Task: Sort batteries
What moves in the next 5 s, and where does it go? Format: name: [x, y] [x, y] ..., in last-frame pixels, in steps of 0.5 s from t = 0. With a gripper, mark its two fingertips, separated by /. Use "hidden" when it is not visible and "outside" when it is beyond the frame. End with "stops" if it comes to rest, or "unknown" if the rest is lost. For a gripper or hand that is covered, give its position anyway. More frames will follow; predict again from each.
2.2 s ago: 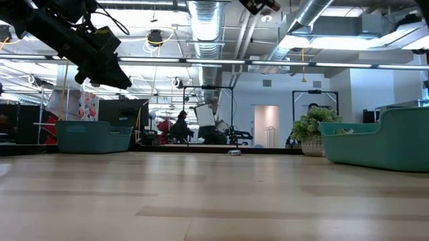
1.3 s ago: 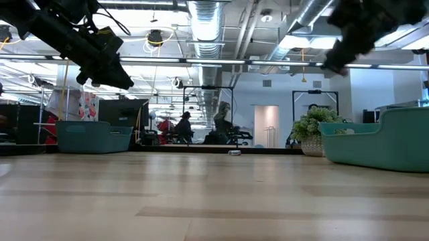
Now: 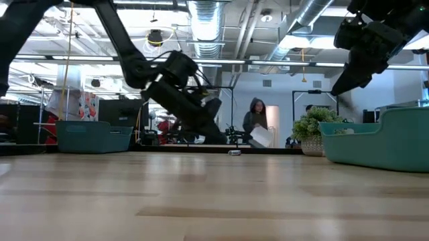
robot's left gripper: [215, 136]/[220, 135] [223, 136]/[228, 134] [226, 125]/[232, 124] [230, 131]/[237, 130] [234, 152]/[240, 153] [234, 153]/[239, 153] [232, 154]/[237, 154] [231, 154]/[236, 155] [232, 154]/[235, 155] [237, 150]/[242, 150] [239, 137]/[245, 136]

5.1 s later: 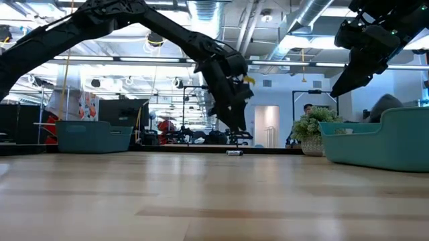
robot's left gripper: [238, 133]/[244, 132] [242, 127]/[248, 125] [242, 122]/[247, 120] [230, 137]/[231, 137] [232, 147]/[234, 147] [231, 150]/[233, 150] [229, 156]/[232, 156] [229, 156]/[231, 157] [232, 153]/[234, 154] [232, 152]/[234, 153] [228, 154]/[230, 155]

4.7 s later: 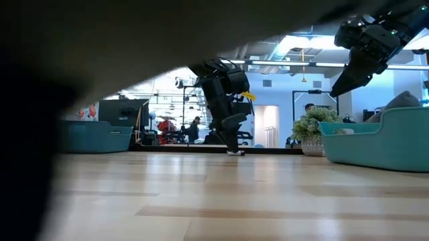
silver and black battery: [236, 153] [237, 153] [236, 153] [235, 153] [235, 153] [235, 153] [235, 153] [235, 153] [233, 152] [212, 123] [201, 113]
robot's left gripper: [234, 151]/[236, 152] [227, 155]/[229, 155] [227, 152]/[228, 153] [225, 147]/[226, 148] [216, 133]/[217, 133] [194, 121]/[196, 120] [180, 117]/[182, 115] [169, 127]/[172, 126] [175, 124]/[177, 121] [183, 114]/[185, 113] [190, 107]/[190, 106]
robot's right gripper: [332, 91]/[331, 96] [332, 91]/[331, 96] [326, 84]/[324, 90] [298, 85]/[298, 89] [258, 106]/[258, 105] [242, 143]/[240, 141] [239, 159]/[237, 157] [235, 158]/[235, 158] [235, 157]/[235, 157] [213, 127]/[212, 127] [202, 117]/[202, 116]

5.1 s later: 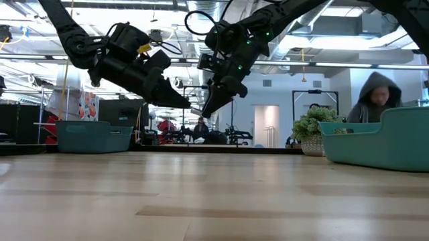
silver and black battery: [199, 112] [194, 110] [194, 108] [194, 108] [194, 108] [192, 118] [178, 109] [133, 104] [107, 102] hidden hidden
robot's left gripper: [190, 107]/[190, 106] [190, 107]/[191, 105] [190, 108]/[190, 107] [190, 107]/[190, 107] [190, 108]/[190, 108] [185, 116]/[185, 115] [173, 108]/[174, 108] [128, 100]/[130, 100] [102, 100]/[109, 101] [111, 83]/[120, 84] [128, 61]/[133, 60]
robot's right gripper: [202, 116]/[202, 116] [197, 113]/[196, 112] [195, 111]/[195, 111] [195, 112]/[195, 111] [196, 112]/[195, 111] [203, 116]/[202, 115] [208, 117]/[209, 116] [206, 116]/[207, 115] [204, 116]/[204, 114] [202, 91]/[204, 91] [254, 46]/[255, 48]

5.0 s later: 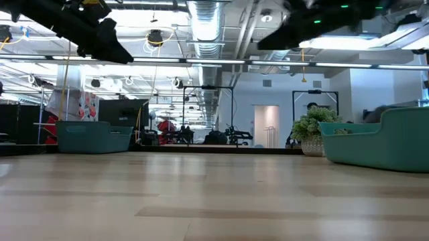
robot's left gripper: [128, 61]/[133, 60] [129, 64]/[130, 60] [117, 62]/[116, 57] [108, 63]/[106, 58] [108, 67]/[106, 65] [105, 55]/[105, 55] [106, 60]/[106, 60] [109, 64]/[109, 64] [114, 68]/[114, 68] stops
robot's right gripper: [254, 46]/[255, 48] [309, 34]/[304, 41] [329, 46]/[325, 53] [335, 51]/[332, 56] [338, 58]/[338, 58] [350, 48]/[349, 48] [357, 51]/[357, 51] [355, 51]/[355, 51] [339, 64]/[339, 64] stops

